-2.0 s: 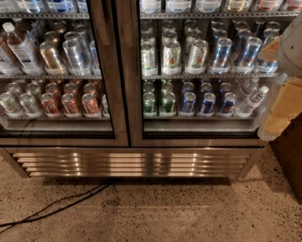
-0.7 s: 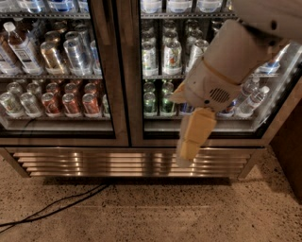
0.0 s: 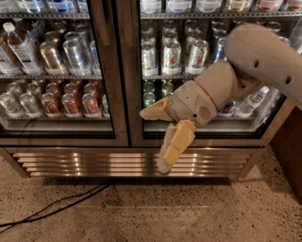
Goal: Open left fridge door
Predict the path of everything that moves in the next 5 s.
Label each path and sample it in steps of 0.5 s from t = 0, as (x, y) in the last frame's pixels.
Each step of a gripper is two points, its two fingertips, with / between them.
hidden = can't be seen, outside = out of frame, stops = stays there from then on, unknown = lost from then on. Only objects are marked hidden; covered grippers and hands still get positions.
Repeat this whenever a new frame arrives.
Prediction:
robot gripper: (141, 113)/(163, 171) (141, 117)/(165, 171) (143, 116)/(159, 176) (143, 113)/(152, 180) (136, 108)/(148, 178) (130, 102)/(144, 176) (113, 79)/(137, 168) (119, 79)/(132, 170) (125, 79)/(127, 172) (131, 79)/(122, 175) (136, 78)/(116, 178)

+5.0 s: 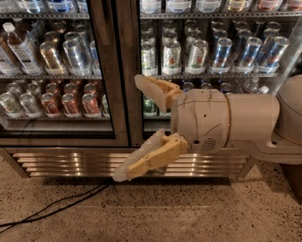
steel-framed glass fridge door: (59, 70) (59, 70) (59, 70) (59, 70) (59, 70) (59, 70) (58, 74) (70, 75) (75, 78) (75, 83) (83, 81)
robot gripper: (136, 78)/(116, 178) (145, 47)/(116, 124) (150, 20)/(108, 75) (137, 28)/(96, 77) (128, 31)/(87, 80) (130, 30)/(84, 78) (131, 30)/(84, 78) (131, 31)/(84, 78) (128, 32)/(83, 78) (130, 33)/(84, 77) (136, 34)/(86, 73)

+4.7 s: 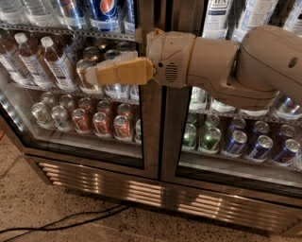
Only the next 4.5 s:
steel-framed glass fridge door: (83, 81) (83, 81) (83, 81) (82, 81) (81, 79) (77, 77) (66, 80) (53, 81) (40, 72) (31, 66)
robot gripper: (136, 34)/(87, 75) (136, 34)/(86, 72) (136, 34)/(93, 60) (133, 35)/(101, 49) (122, 36)/(104, 48) (110, 40)/(104, 48) (104, 43)/(101, 49) stops

